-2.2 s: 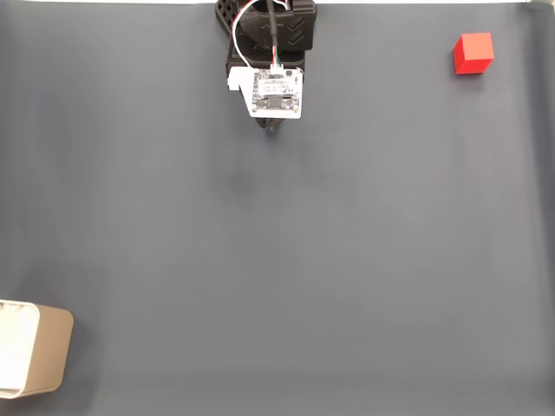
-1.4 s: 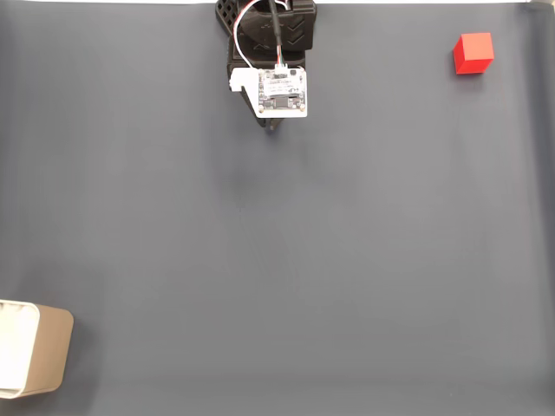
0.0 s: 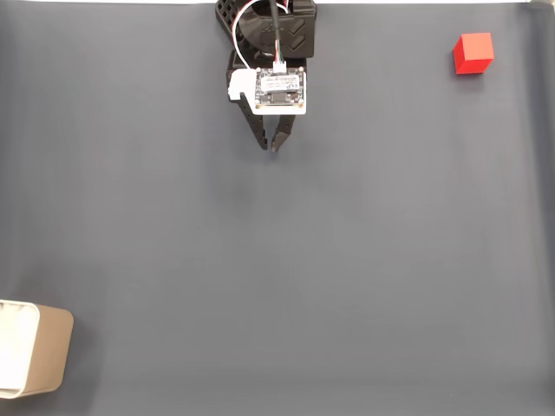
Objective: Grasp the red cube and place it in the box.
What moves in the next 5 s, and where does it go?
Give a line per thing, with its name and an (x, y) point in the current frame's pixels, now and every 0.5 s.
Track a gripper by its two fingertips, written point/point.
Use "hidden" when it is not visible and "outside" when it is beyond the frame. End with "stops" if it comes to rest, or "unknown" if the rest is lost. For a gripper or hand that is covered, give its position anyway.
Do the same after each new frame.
black robot gripper: (265, 148)/(274, 151) (265, 162)/(275, 164) (275, 172)/(287, 172) (315, 178)/(328, 176) (394, 157)/(406, 151) (456, 79)/(465, 68) (478, 26)/(484, 13) outside (457, 13)/(468, 0) (461, 24)/(472, 0) (464, 38)/(473, 0)

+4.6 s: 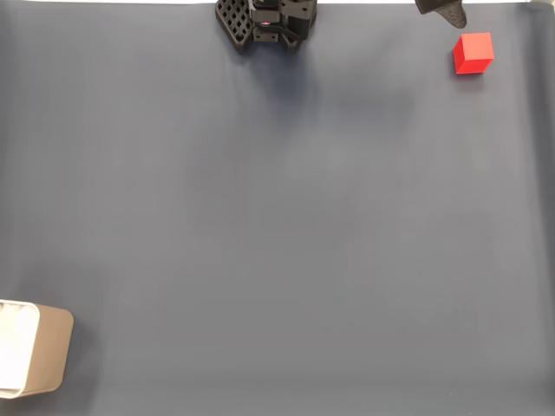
black robot gripper: (462, 27)/(473, 0) (465, 41)/(473, 0) (469, 49)/(477, 0) (472, 56)/(478, 2) (473, 62)/(480, 8) (473, 67)/(479, 13) (473, 72)/(479, 17) (476, 78)/(482, 24) (480, 72)/(484, 22) (485, 67)/(485, 23) (485, 66)/(484, 29)

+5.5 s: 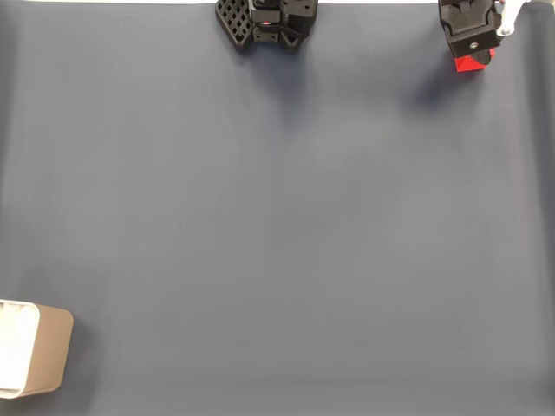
red cube: (473, 51) (473, 50) (472, 50) (470, 50) (470, 57) (478, 90) (485, 123) (470, 163) (359, 226) (234, 275) (110, 306)
black robot gripper: (485, 64)/(481, 36) (480, 64)/(478, 37) (478, 64)/(476, 37) (476, 63)/(475, 37) (476, 69)/(477, 44) (479, 104)/(491, 77) (482, 139)/(504, 110) (460, 178)/(494, 152) (338, 236)/(388, 228) (207, 279)/(265, 289) (86, 305)/(136, 330)

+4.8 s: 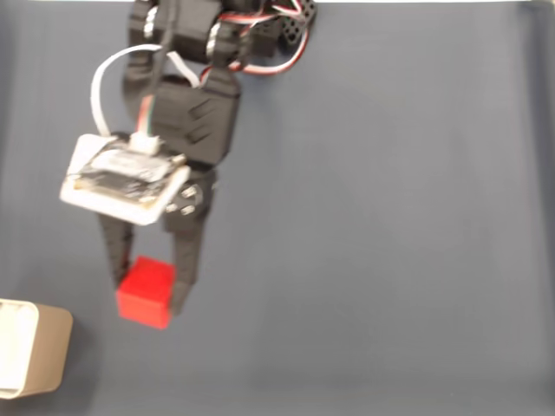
red cube: (146, 292) (61, 326) (19, 347) hidden hidden hidden hidden hidden hidden (12, 340) (12, 340)
black robot gripper: (121, 293)/(175, 314) (38, 322)/(81, 353) (0, 338)/(38, 375) (0, 328)/(8, 368) (0, 327)/(0, 369) (0, 328)/(0, 370) (0, 328)/(0, 372) (0, 328)/(8, 378) (0, 328)/(20, 385) (0, 333)/(28, 389) (0, 359)/(14, 381)

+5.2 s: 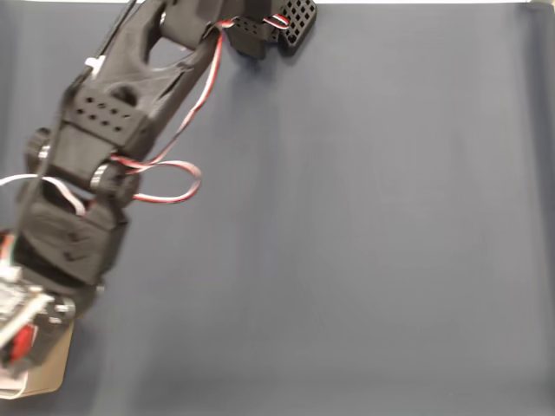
black robot gripper: (0, 369)/(9, 378) (156, 356)/(171, 362) (230, 270)/(244, 274) (241, 235)/(254, 238) (252, 200)/(264, 202) (261, 166)/(271, 168) (261, 140)/(270, 143) (260, 125)/(268, 129) stops

